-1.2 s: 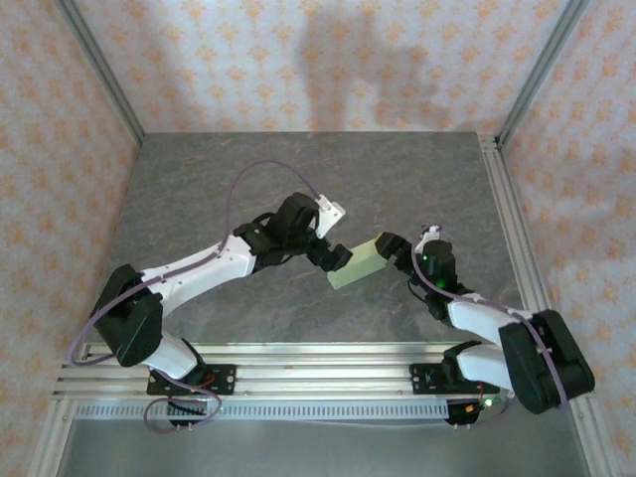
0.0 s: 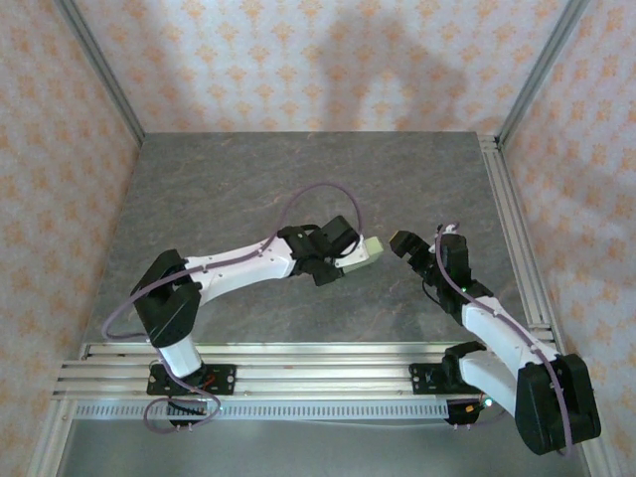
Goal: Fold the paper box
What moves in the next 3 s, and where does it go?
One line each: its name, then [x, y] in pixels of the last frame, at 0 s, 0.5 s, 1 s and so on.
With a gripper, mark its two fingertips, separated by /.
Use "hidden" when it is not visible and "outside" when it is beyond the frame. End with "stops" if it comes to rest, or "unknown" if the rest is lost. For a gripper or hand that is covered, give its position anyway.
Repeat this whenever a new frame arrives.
light green paper box: [355, 258] [333, 233] [326, 231] stops
robot's left gripper: [330, 255]/[335, 270] [319, 226]/[322, 240] [302, 219]/[317, 248] [222, 217]/[260, 231] [181, 234]/[217, 232] [196, 226]/[230, 225] [195, 224]/[230, 223]
robot's right gripper: [396, 238]/[417, 254] [396, 239]/[417, 255] [400, 232]/[426, 246] [427, 220]/[462, 230] [430, 225]/[463, 233] [428, 218]/[461, 226] [428, 218]/[461, 226]

